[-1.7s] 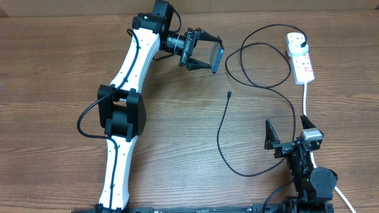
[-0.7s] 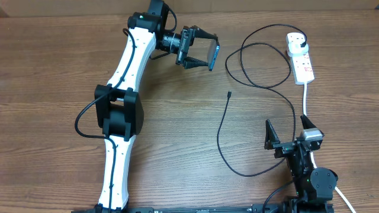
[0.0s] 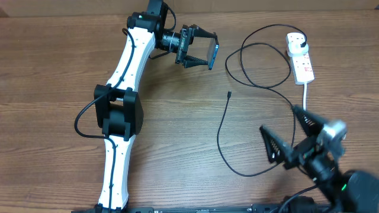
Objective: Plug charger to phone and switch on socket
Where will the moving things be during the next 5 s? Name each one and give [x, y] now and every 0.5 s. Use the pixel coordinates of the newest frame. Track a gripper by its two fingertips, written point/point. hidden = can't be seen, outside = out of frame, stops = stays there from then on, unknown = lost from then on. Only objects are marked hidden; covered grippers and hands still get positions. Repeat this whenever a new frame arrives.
robot's left gripper: [210, 60]/[215, 39] [210, 60]/[215, 39] [209, 61]/[215, 39] [209, 61]/[215, 40] [211, 62]/[216, 41] [212, 63]/[218, 42] [212, 63]/[218, 43] [211, 64]/[218, 43] [212, 63]/[218, 42] [207, 57]/[215, 35] [172, 51]/[180, 25]
robot's right gripper: [264, 125]/[293, 106] [244, 91]/[258, 76] [210, 83]/[240, 82] [205, 60]/[235, 63] [209, 59]/[228, 62] [214, 59]/[223, 60] [216, 59]/[222, 59] [217, 58]/[220, 58] [219, 59]/[219, 59] [222, 57]/[222, 57] [240, 41]/[240, 41]

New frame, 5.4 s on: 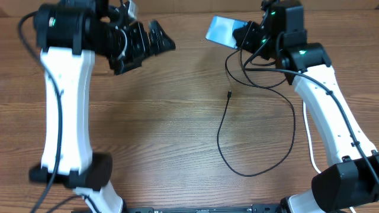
Galaxy smartphone: [227, 32] [226, 25] [223, 27] [218, 31] [215, 34] [212, 37] [210, 38] [209, 39] [209, 39] [209, 38] [192, 44]
robot's left gripper: [145, 63]/[172, 46] [139, 88]/[176, 82] [156, 92]/[183, 72] [202, 61]/[212, 31] [207, 49]/[209, 29] [208, 49]/[208, 28] [210, 46]/[210, 29] [210, 44]/[210, 32] [210, 43]/[210, 33] [210, 40]/[210, 39] [209, 39]/[209, 39]
robot's right gripper: [237, 34]/[237, 34] [242, 26]/[242, 26] [237, 29]/[238, 29] [233, 33]/[233, 33] [230, 37]/[230, 37] [226, 40]/[226, 40] [222, 42]/[222, 42] [222, 42]/[222, 42] [222, 42]/[222, 42] [222, 41]/[222, 42] [210, 29]/[214, 61]

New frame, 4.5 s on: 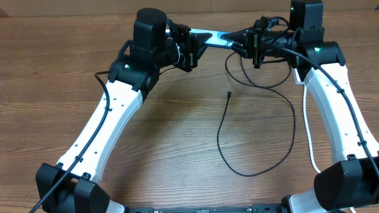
Galaxy smartphone: [209, 38] [192, 44] [173, 53] [155, 73] [165, 67] [173, 69] [175, 75] [173, 80] stops
robot's left gripper: [210, 40]/[210, 39] [209, 39]/[209, 39] [164, 56]/[164, 56] [156, 78]/[156, 78] [167, 68]/[167, 68] [177, 70]/[178, 70] [177, 76]/[177, 76] [174, 82]/[175, 82] stops
robot's right gripper: [222, 41]/[222, 42] [210, 29]/[214, 61] [218, 30]/[228, 55] [246, 64]/[271, 81] [242, 84]/[266, 99] [238, 95]/[262, 108] [240, 101]/[253, 108] [227, 99]/[238, 103] [229, 100]/[237, 103] [228, 101]/[235, 104] [227, 99]/[234, 102]

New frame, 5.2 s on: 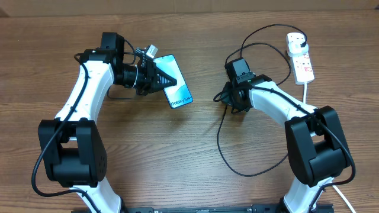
Galaxy smartphone: [173, 81] [173, 81] [173, 81] [173, 81] [173, 82] [173, 78] [174, 71] [176, 68] [179, 72] [181, 77] [181, 77]
robot's left gripper: [174, 83]/[174, 83] [174, 83]/[174, 83] [174, 83]/[174, 83] [174, 83]/[174, 83] [174, 84]/[174, 83] [177, 78]/[177, 78] [177, 67]/[177, 67] [176, 70]/[176, 70] [180, 73]/[180, 73] [183, 78]/[183, 78] [183, 78]/[183, 78]
robot's right gripper: [227, 99]/[233, 101] [228, 99]/[232, 101] [228, 98]/[232, 100] [229, 99]/[231, 100] [230, 100]/[230, 100] [227, 96]/[227, 96] [216, 113]/[216, 113] [211, 114]/[211, 114] [196, 123]/[196, 123] [199, 120]/[199, 120] [199, 116]/[199, 116]

